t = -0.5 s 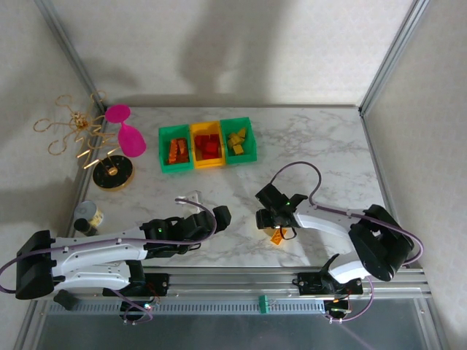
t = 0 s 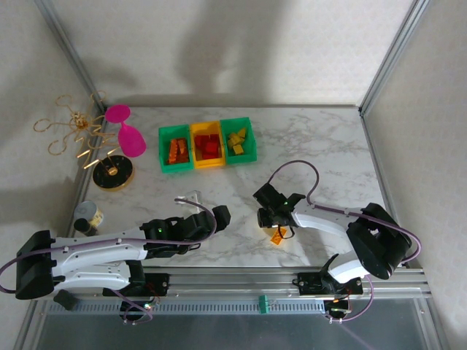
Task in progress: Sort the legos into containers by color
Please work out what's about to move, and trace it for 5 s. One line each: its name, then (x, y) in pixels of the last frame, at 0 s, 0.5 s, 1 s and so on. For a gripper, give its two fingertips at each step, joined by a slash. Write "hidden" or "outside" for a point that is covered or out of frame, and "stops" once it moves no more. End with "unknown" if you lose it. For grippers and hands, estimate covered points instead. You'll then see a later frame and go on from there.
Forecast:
yellow lego brick: (269, 229) hidden hidden hidden (238, 138) stops
robot's left gripper: (200, 217)/(224, 209) (193, 206)/(218, 197) (185, 188)/(209, 177) (185, 184)/(209, 173) (195, 190)/(219, 181) (205, 209)/(230, 205) (212, 222)/(236, 220) (211, 221)/(236, 219) (209, 220)/(234, 218) (209, 218)/(233, 216) (194, 197)/(218, 190)
robot's right gripper: (264, 220)/(275, 219) (248, 191)/(259, 190) (236, 145)/(245, 144) (231, 132)/(247, 131) (246, 151)/(264, 150) (258, 192)/(280, 191) (269, 224)/(292, 229) (267, 232)/(286, 237) (272, 234)/(282, 236) (267, 226)/(275, 227) (251, 183)/(259, 184)

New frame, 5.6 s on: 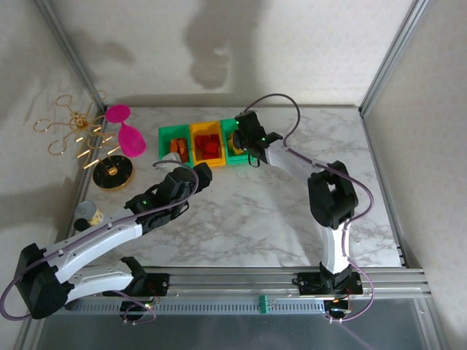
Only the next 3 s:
robot's left gripper: (179, 178)/(203, 166) (177, 172)/(200, 159) (160, 173)/(183, 159) (110, 189)/(132, 169) (118, 185)/(143, 173) (126, 170)/(151, 162) (128, 169)/(153, 162)
robot's right gripper: (239, 137)/(246, 137) (225, 126)/(240, 124) (256, 127)/(281, 128) (319, 161)/(344, 171) (322, 165)/(346, 173) (313, 168)/(337, 172) (312, 168)/(336, 171)

